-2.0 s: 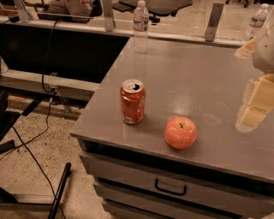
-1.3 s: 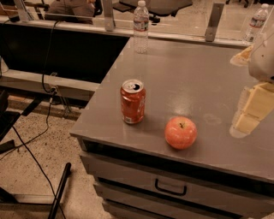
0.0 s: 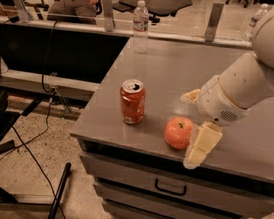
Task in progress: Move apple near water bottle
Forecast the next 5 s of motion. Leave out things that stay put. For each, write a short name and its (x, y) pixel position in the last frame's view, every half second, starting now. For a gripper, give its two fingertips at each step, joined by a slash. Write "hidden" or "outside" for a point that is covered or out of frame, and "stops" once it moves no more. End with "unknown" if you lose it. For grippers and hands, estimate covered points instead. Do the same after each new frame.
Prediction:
red apple: (181, 133) (180, 135) (180, 136) (180, 135) (181, 132) (189, 104) (194, 71) (190, 57) (187, 50) (188, 44) (181, 41)
robot gripper: (189, 166)/(182, 98) (181, 152)/(176, 114) (179, 148)/(174, 119) (179, 147)/(174, 118) (179, 144)/(176, 115) (187, 114)/(185, 89) (192, 79)/(191, 57) (187, 64)/(188, 44) (182, 57)/(186, 40) (182, 50)/(188, 33) (176, 47)/(181, 31)

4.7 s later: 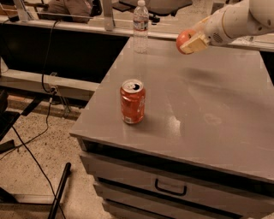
red apple: (188, 42) (178, 41) (168, 41) (163, 43) (161, 44) (161, 44) (159, 43) (157, 43) stops
robot gripper: (182, 48)/(188, 31) (173, 47)/(178, 31) (163, 46)/(168, 31) (157, 48)/(163, 34) (156, 48)/(162, 35) (156, 48)/(162, 35) (153, 48)/(160, 35) (149, 49)/(161, 30) (147, 49)/(165, 24) (147, 46)/(165, 20) (154, 42)/(172, 16)

